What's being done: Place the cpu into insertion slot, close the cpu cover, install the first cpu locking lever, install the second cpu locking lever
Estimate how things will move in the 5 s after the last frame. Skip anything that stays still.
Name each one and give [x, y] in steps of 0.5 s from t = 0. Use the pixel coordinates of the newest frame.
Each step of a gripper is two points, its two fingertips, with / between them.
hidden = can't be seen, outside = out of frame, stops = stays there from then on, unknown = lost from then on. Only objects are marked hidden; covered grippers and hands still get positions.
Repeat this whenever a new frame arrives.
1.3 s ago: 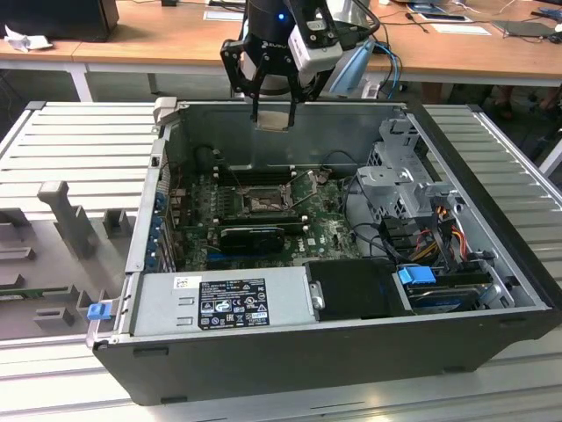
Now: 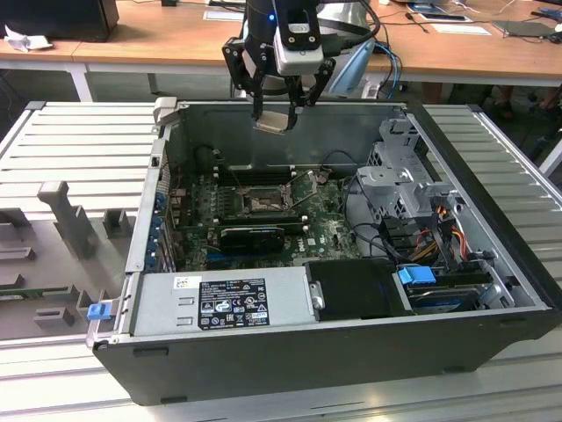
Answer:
silver square CPU chip: [272, 122] [269, 123] [268, 124] [268, 126] [269, 127] [270, 128] [271, 128] [272, 129] [273, 130] stops
gripper: [291, 137]/[261, 130] [287, 137]/[257, 130] [286, 140]/[256, 132] [286, 142]/[256, 133] [286, 143]/[258, 133] [287, 144]/[261, 133] [287, 146]/[262, 133] [287, 147]/[264, 133] [287, 150]/[268, 134] [286, 152]/[270, 135] [285, 154]/[272, 136]

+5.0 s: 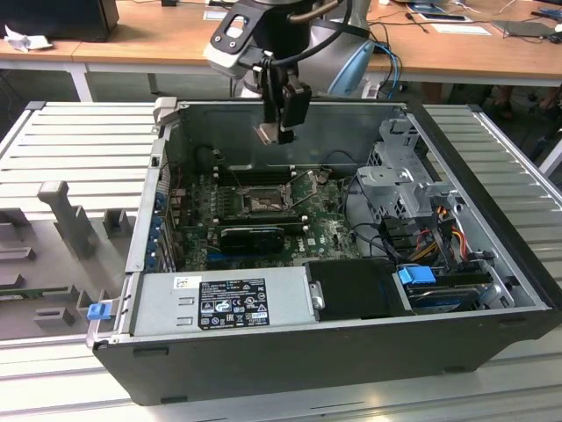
silver square CPU chip: [276, 134] [276, 136] [276, 138] [276, 140] [275, 144] [274, 148] [273, 153] [272, 158] [271, 163] [271, 168] [270, 173]
gripper: [285, 154]/[272, 136] [285, 156]/[274, 136] [284, 157]/[276, 137] [282, 160]/[279, 140] [279, 168]/[276, 149] [279, 170]/[276, 150] [278, 176]/[275, 156] [277, 180]/[273, 161] [276, 186]/[273, 166] [276, 190]/[273, 171] [275, 195]/[272, 175]

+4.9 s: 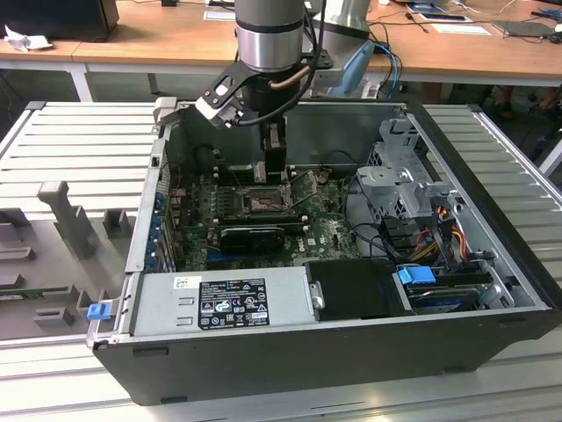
silver square CPU chip: [270, 172] [270, 176] [269, 180] [269, 183] [268, 186] [267, 189] [266, 192] [265, 194] stops
gripper: [275, 194]/[272, 174] [274, 199]/[271, 180] [274, 203]/[270, 183] [274, 205]/[270, 186] [273, 209]/[269, 190] [271, 211]/[267, 191] [270, 214]/[267, 195] [269, 215]/[266, 196] stops

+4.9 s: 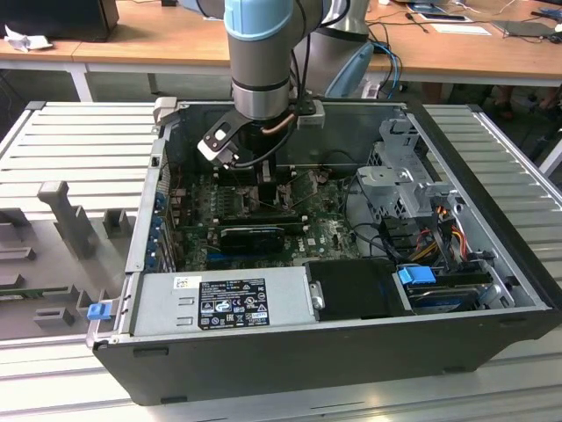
gripper: [269, 218]/[266, 200] [269, 219]/[266, 201] [269, 221]/[266, 202] [269, 221]/[266, 202] [269, 221]/[266, 200] [269, 219]/[266, 198] [268, 210]/[268, 207] stops

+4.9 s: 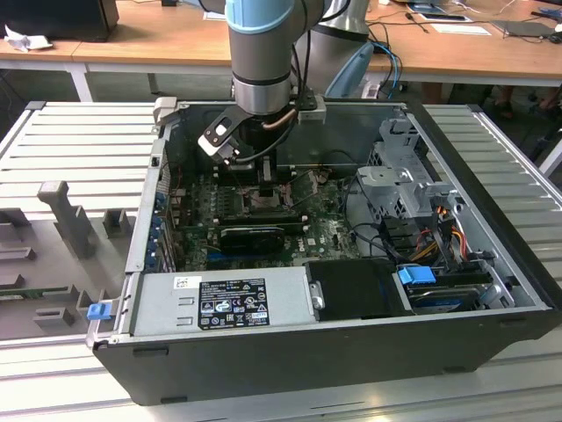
gripper: [268, 206]/[268, 206] [269, 206]/[269, 206] [273, 205]/[273, 205] [273, 201]/[273, 201] [276, 196]/[276, 196] [278, 191]/[278, 191] [290, 190]/[290, 190] [298, 189]/[298, 188] [310, 188]/[310, 188] [314, 188]/[314, 187] [318, 187]/[318, 187]

